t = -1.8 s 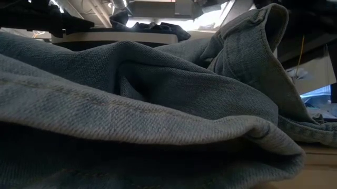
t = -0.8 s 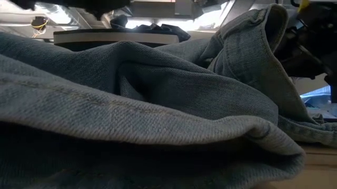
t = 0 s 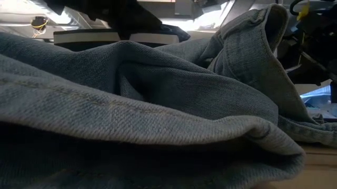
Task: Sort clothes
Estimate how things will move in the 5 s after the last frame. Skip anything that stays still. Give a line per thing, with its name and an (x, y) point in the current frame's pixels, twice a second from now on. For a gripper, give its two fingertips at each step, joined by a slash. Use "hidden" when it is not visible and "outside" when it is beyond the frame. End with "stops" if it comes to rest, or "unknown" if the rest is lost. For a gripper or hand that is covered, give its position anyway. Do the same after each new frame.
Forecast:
light blue jeans: (166, 108) (166, 108) (166, 108) (166, 108) (166, 108) (167, 108) (168, 108) (168, 108) (169, 108) (171, 109) (173, 111)
left gripper: (162, 24)/(129, 40) (151, 35)/(120, 45) outside outside (147, 37)/(136, 33) (126, 42)/(119, 43) (121, 44)/(112, 45) (116, 50)/(101, 52) (117, 56)/(96, 59) (138, 62)/(118, 66) (159, 68)/(140, 72)
right gripper: (261, 76)/(269, 89) (261, 76)/(269, 89) (259, 74)/(267, 87) (259, 74)/(267, 87) (259, 74)/(267, 87) (259, 74)/(267, 87) (260, 75)/(269, 89) (262, 80)/(275, 95) (264, 83)/(279, 98) (266, 78)/(281, 92) (267, 74)/(283, 85)

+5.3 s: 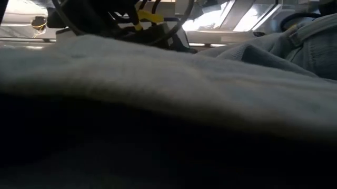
light blue jeans: (174, 111) (174, 114) (174, 114) (174, 114) (174, 114) (176, 118) stops
left gripper: (171, 71)/(153, 76) (176, 76)/(158, 81) (176, 79)/(161, 84) (176, 80)/(163, 84) (174, 81)/(168, 84) (174, 81)/(168, 84) (174, 81)/(168, 84) (173, 82)/(167, 85) (178, 84)/(173, 87) (176, 80)/(171, 83) (174, 76)/(168, 79)
right gripper: (269, 71)/(284, 81) (255, 66)/(269, 76) (255, 60)/(266, 68) (255, 60)/(261, 64) (253, 53)/(258, 57) (220, 27)/(232, 46) (220, 27)/(224, 44) (247, 33)/(266, 35) (279, 27)/(287, 37) outside outside

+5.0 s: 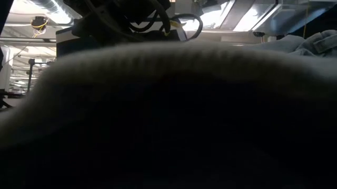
light blue jeans: (176, 117) (176, 114) (173, 108) (170, 102) (169, 97) stops
right gripper: outside (295, 53)/(303, 60) (279, 56)/(287, 64) outside outside outside outside outside outside outside outside

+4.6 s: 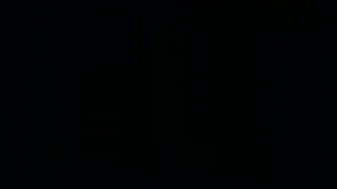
light blue jeans: (168, 94) (168, 94) (167, 94) (166, 94) (199, 79) (196, 82) stops
right gripper: outside outside outside outside outside (138, 8)/(143, 11) (137, 21)/(145, 24) outside outside (236, 57)/(254, 59) (222, 72)/(225, 79)

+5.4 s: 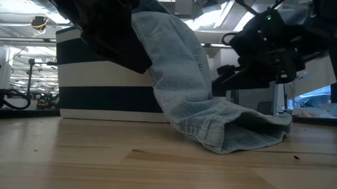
light blue jeans: (195, 83) (181, 53) (166, 23) (154, 17) hidden hidden hidden hidden hidden hidden hidden
left gripper: (152, 65)/(143, 74) (153, 63)/(145, 72) (155, 61)/(146, 70) (154, 61)/(149, 67) (158, 56)/(150, 67) (157, 55)/(147, 65) (139, 37)/(125, 47) (123, 22)/(106, 33) (112, 24)/(100, 33) (102, 26)/(95, 33) (92, 29)/(89, 34)
right gripper: (211, 84)/(203, 96) (184, 51)/(182, 59) (158, 17)/(161, 22) outside (138, 17)/(150, 25) outside outside (262, 12)/(269, 14) (266, 23)/(272, 26) (269, 34)/(275, 37) (273, 42)/(277, 46)

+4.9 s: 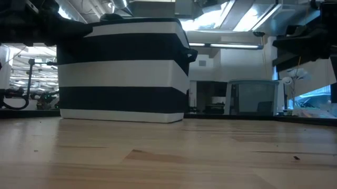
left gripper: (93, 27)/(90, 33) (87, 35)/(83, 39) (88, 37)/(84, 40) stops
right gripper: (272, 43)/(277, 47) (275, 39)/(277, 44) (270, 41)/(273, 45) (266, 44)/(269, 46) stops

